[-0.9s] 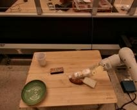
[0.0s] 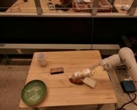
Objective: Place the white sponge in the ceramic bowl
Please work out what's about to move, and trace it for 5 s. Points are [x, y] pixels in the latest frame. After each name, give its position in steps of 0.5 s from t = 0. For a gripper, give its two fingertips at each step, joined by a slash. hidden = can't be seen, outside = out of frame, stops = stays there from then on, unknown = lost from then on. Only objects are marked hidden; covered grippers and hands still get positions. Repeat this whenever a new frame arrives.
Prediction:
robot's right gripper: [89, 69]/[90, 75] [90, 69]/[90, 75] [89, 69]/[90, 75] [90, 69]/[90, 75] [96, 70]/[93, 77] [97, 73]/[91, 83] [96, 75]/[90, 85] [93, 74]/[87, 86] [93, 75]/[88, 87] [92, 77]/[88, 87] [90, 80]/[89, 83]

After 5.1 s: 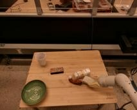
white sponge: [89, 81] [88, 71] [65, 76] [40, 92] [35, 90] [35, 84] [35, 86] [33, 91] [31, 93] [30, 92] [30, 90]
robot's right gripper: [90, 80]/[89, 82] [89, 73]/[89, 74] [67, 78]/[67, 79] [44, 95]/[44, 97] [35, 83]/[35, 84] [37, 81]/[37, 82] [40, 86]/[40, 87] [38, 92]/[38, 93] [33, 92]/[33, 95] [31, 85]/[30, 97] [33, 83]/[31, 95]

